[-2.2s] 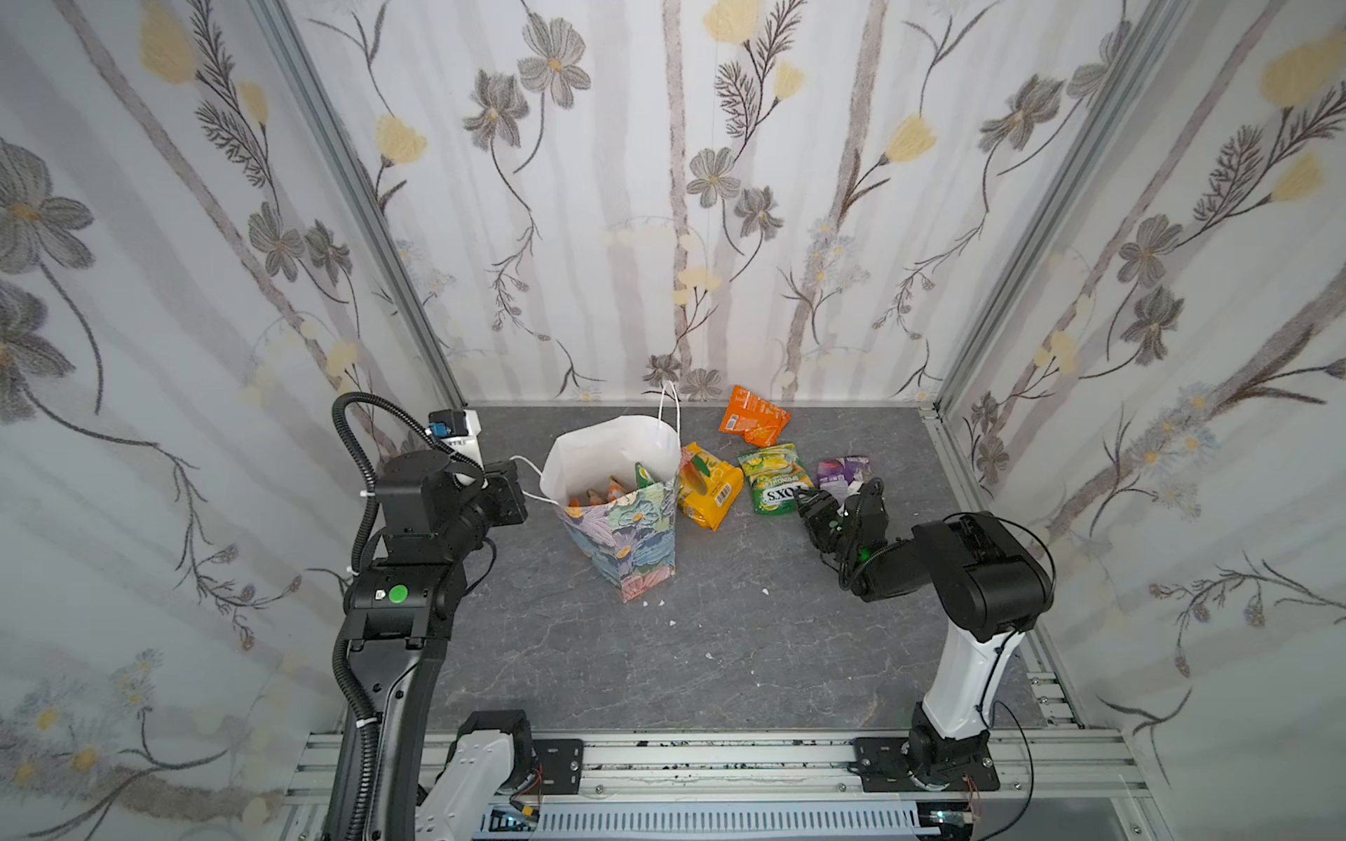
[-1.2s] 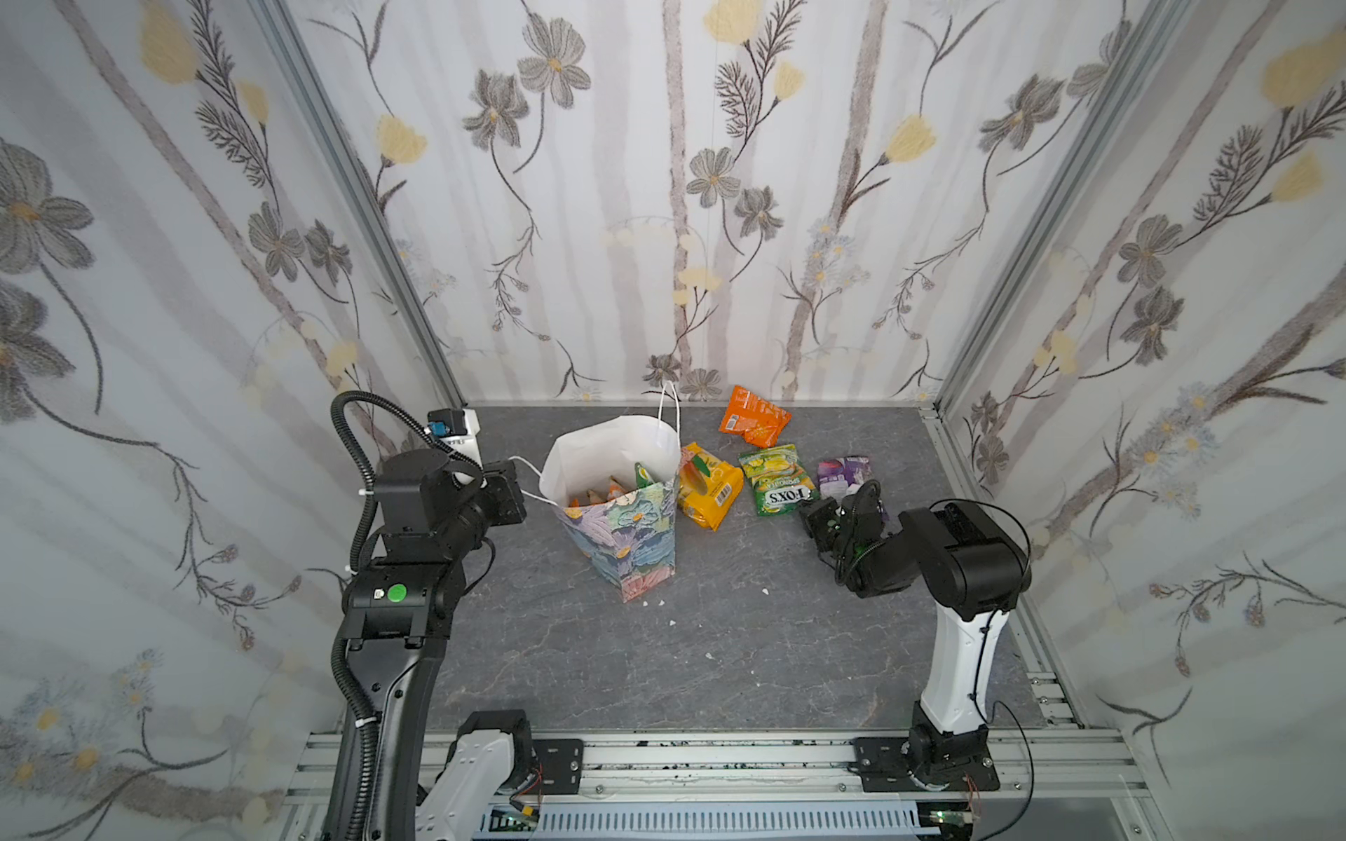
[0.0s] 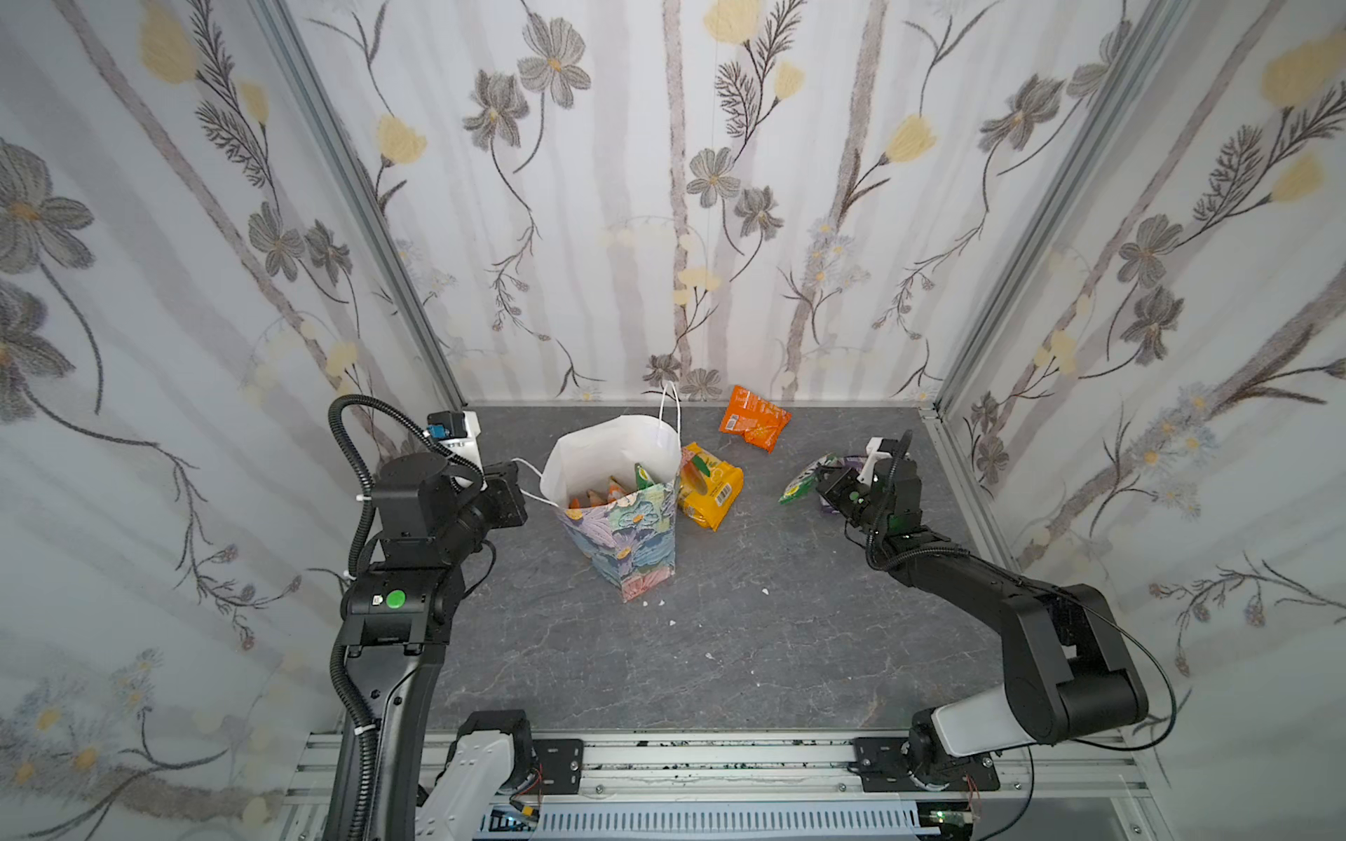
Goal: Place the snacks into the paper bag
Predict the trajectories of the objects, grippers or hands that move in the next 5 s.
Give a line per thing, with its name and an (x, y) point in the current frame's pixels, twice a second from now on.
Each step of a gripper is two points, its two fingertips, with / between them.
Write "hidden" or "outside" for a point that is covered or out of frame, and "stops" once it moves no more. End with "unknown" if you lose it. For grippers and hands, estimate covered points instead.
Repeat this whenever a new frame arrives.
green Fox's candy packet: (805, 481) (794, 473) (783, 465) (768, 451) (742, 425) (694, 402) (640, 408) (623, 429) (605, 450) (592, 467) (595, 470)
robot's right gripper: (816, 469)/(817, 470) (814, 463)/(815, 464) (798, 451)/(799, 451) (771, 435)/(772, 435) (749, 395)/(750, 395) (693, 376)/(694, 376) (632, 388)/(633, 387) (606, 426)/(606, 426) (598, 444)/(599, 443) stops

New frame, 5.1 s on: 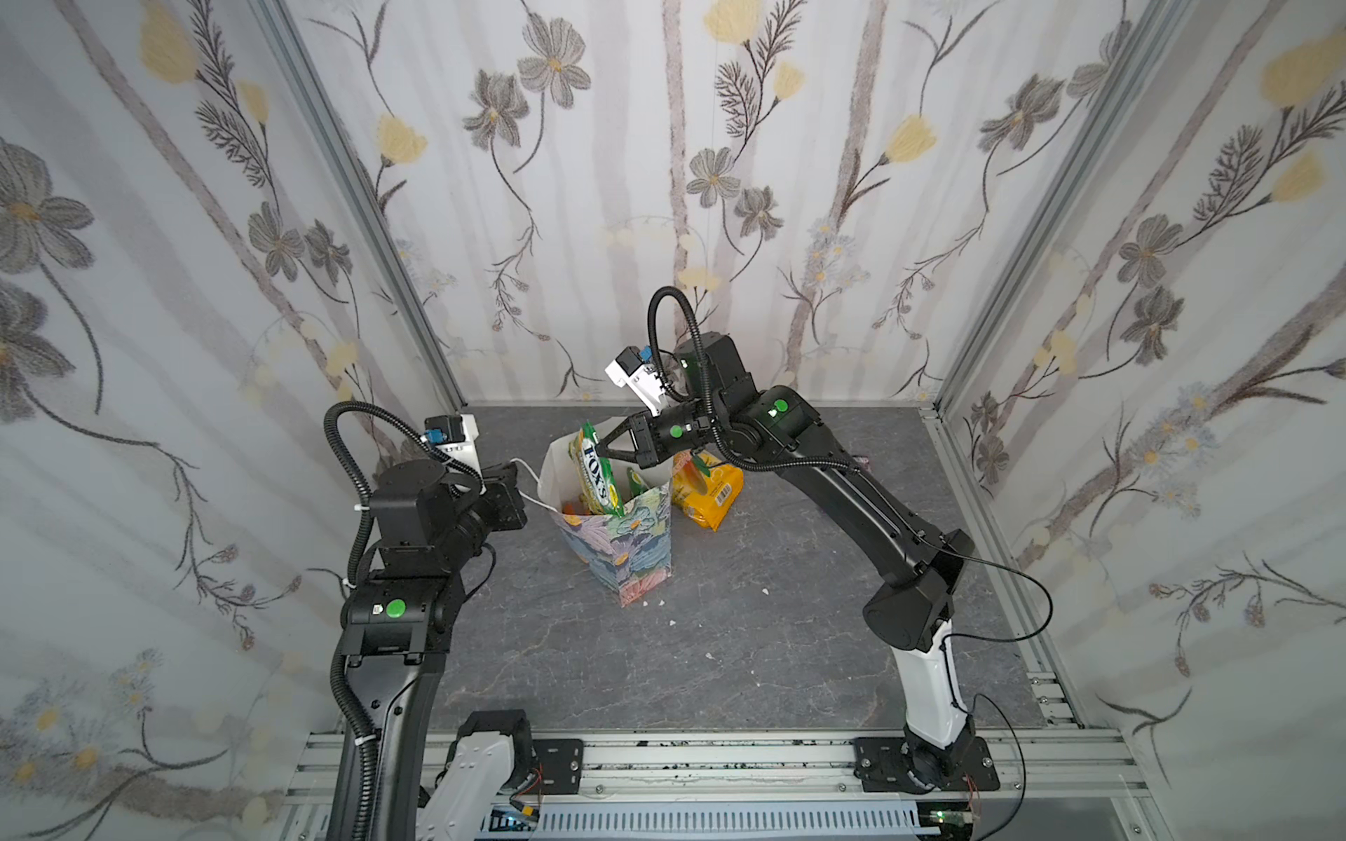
robot's right gripper: (598, 450)/(599, 450) (597, 457)/(597, 457) (608, 425)/(624, 423) (619, 429)/(637, 424) (658, 416)/(678, 409) (800, 434)/(820, 437) (872, 478)/(888, 493) (882, 507)/(892, 525) (875, 516)/(884, 535) (868, 519)/(876, 539) (861, 520)/(869, 539)

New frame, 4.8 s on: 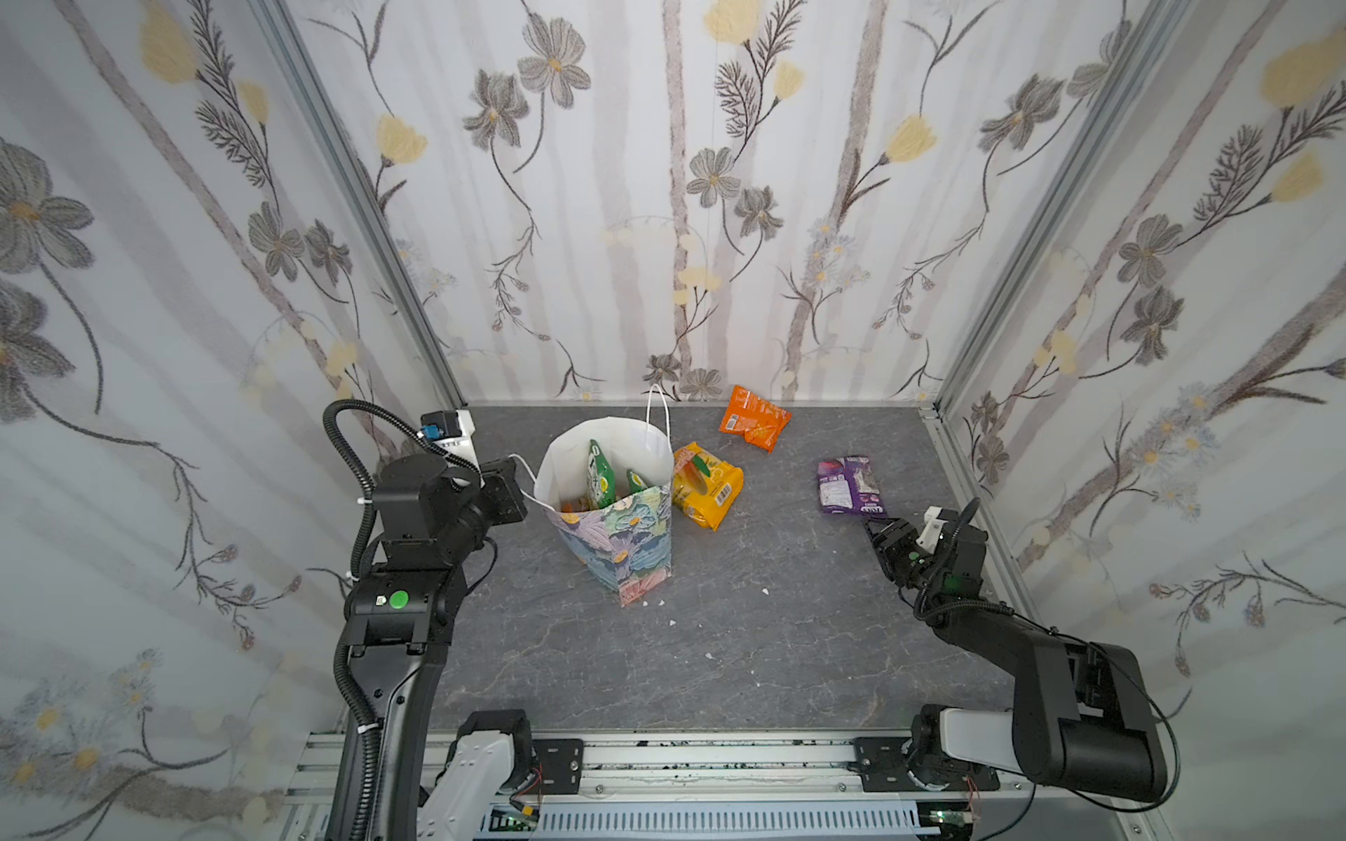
robot's right gripper: (863, 520)/(871, 540) (859, 515)/(866, 535) (851, 513)/(857, 533) (847, 508)/(852, 528) (847, 506)/(850, 522) (849, 511)/(849, 512) (853, 512)/(853, 512) (843, 503)/(851, 524) (831, 493)/(840, 515) (830, 503)/(832, 508) (835, 508)/(836, 509)

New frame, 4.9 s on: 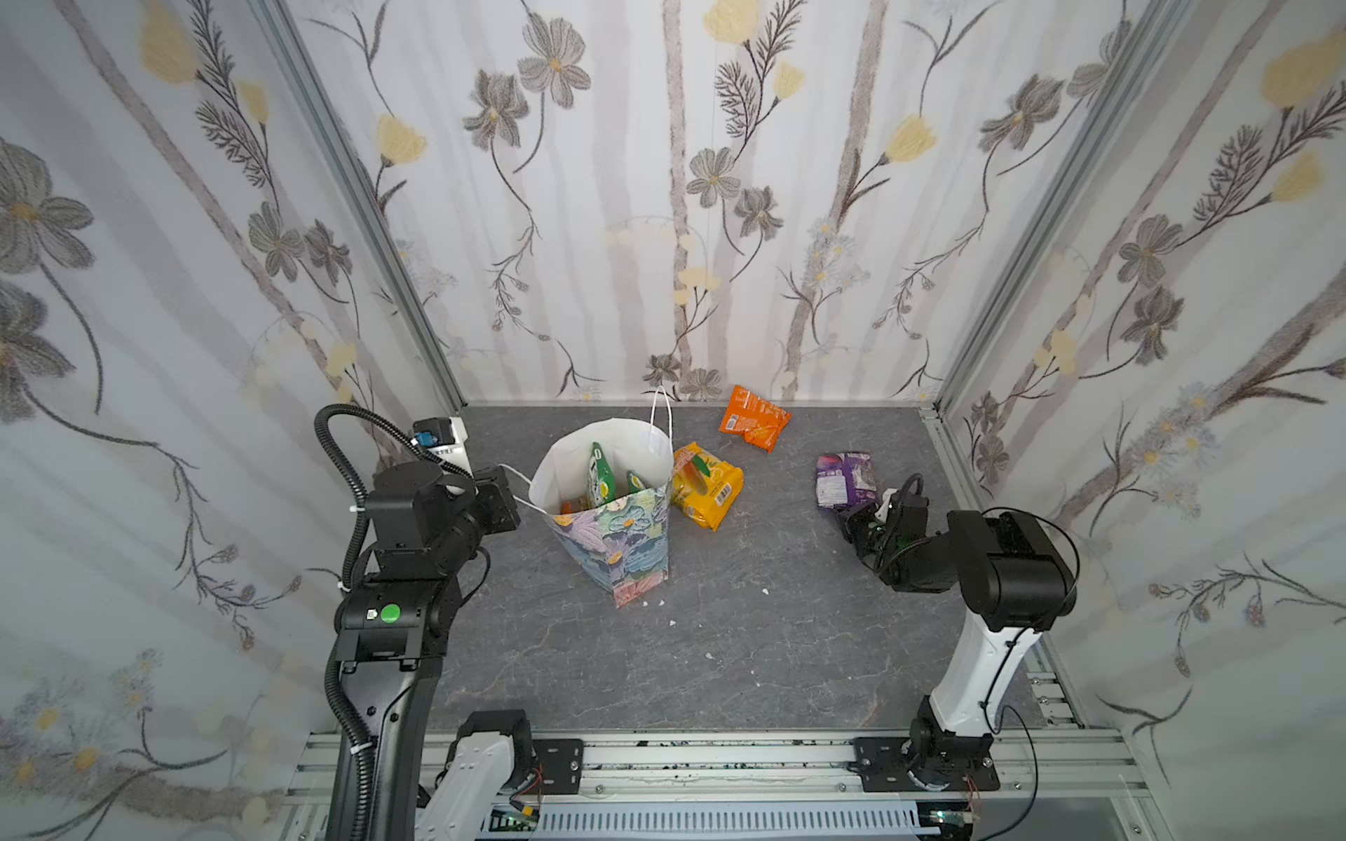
purple Fox's candy packet: (845, 479) (856, 483) (861, 488) (845, 468) (818, 450) (772, 429) (719, 421) (665, 425) (617, 439) (583, 460) (575, 474)
robot's right gripper: (833, 509)/(833, 510) (847, 493)/(847, 494) (858, 469)/(859, 470) (847, 453)/(848, 453) (823, 435)/(824, 436) (767, 404)/(768, 404) (718, 383)/(719, 383) (663, 397)/(664, 396) (607, 410)/(608, 410) (583, 419)/(584, 418) (568, 449)/(568, 448)

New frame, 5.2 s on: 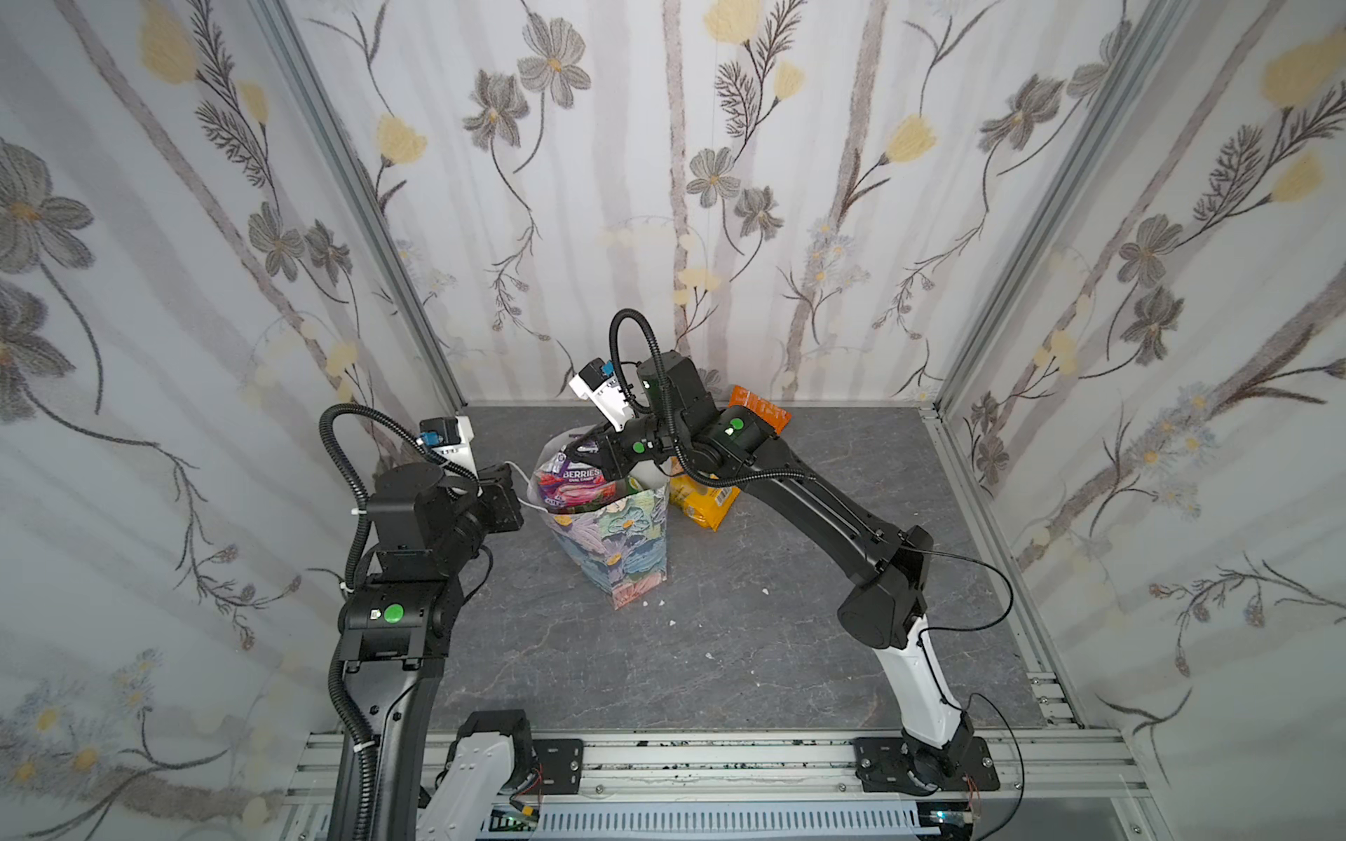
robot's right gripper: (568, 453)/(569, 452) (574, 457)/(594, 442) (601, 450)/(627, 429) (594, 441)/(614, 426) (706, 430)/(735, 422) (774, 470)/(805, 475) (761, 478)/(793, 484) (743, 480)/(773, 488) (730, 471)/(758, 478) (725, 473)/(753, 481) (721, 473)/(747, 481)

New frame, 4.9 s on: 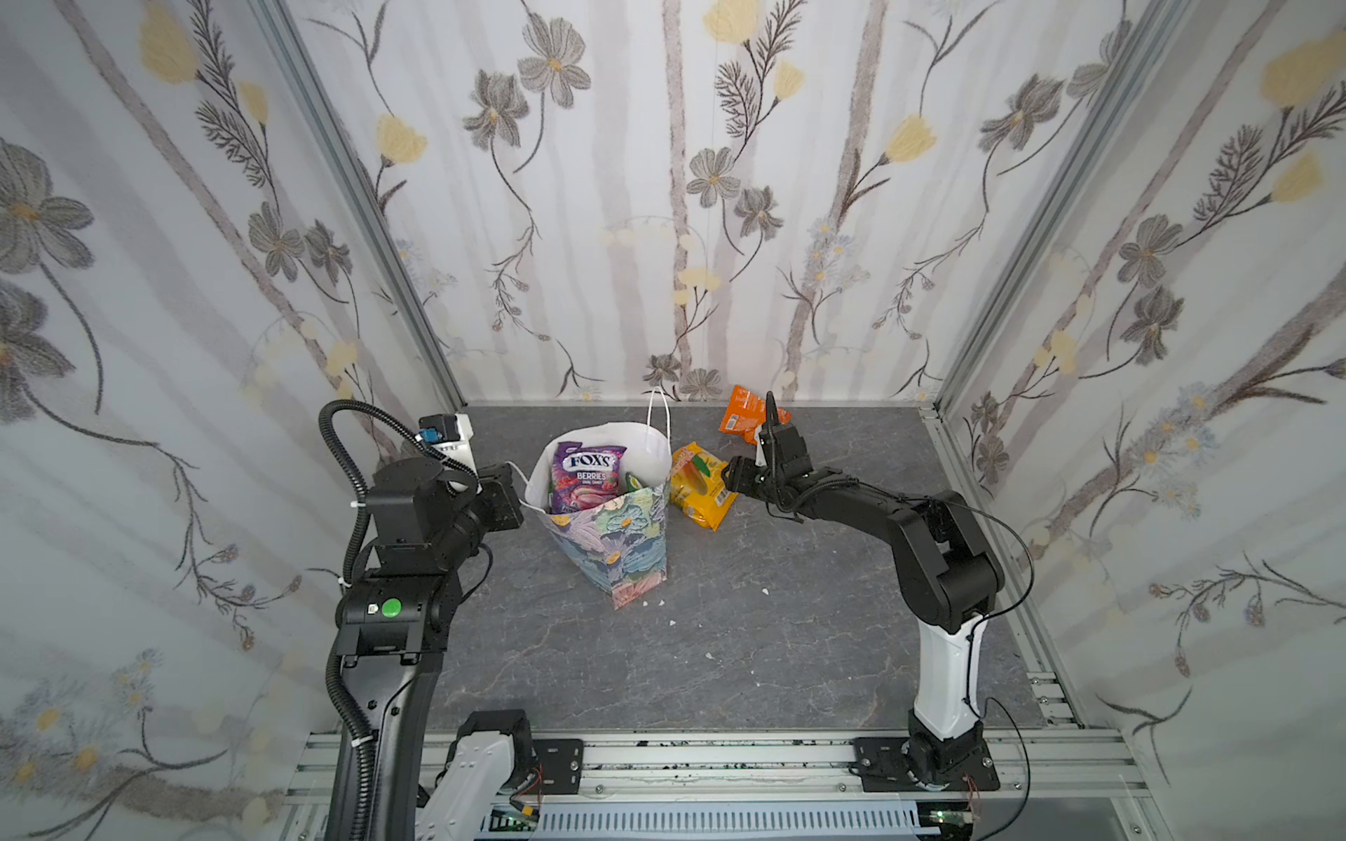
yellow snack pouch: (702, 486) (702, 486) (700, 484) (704, 480) (717, 473) (733, 468) (743, 461) (747, 442) (735, 418) (705, 405) (656, 404)
robot's right gripper: (722, 473)/(748, 481) (722, 477)/(744, 484) (726, 478)/(730, 479) (727, 469)/(728, 469) (734, 452)/(735, 452) (743, 444)/(744, 444) (747, 435)/(748, 435) (753, 404)/(754, 404) (742, 379)/(743, 379) (717, 354)/(718, 354) (633, 364)/(634, 363)

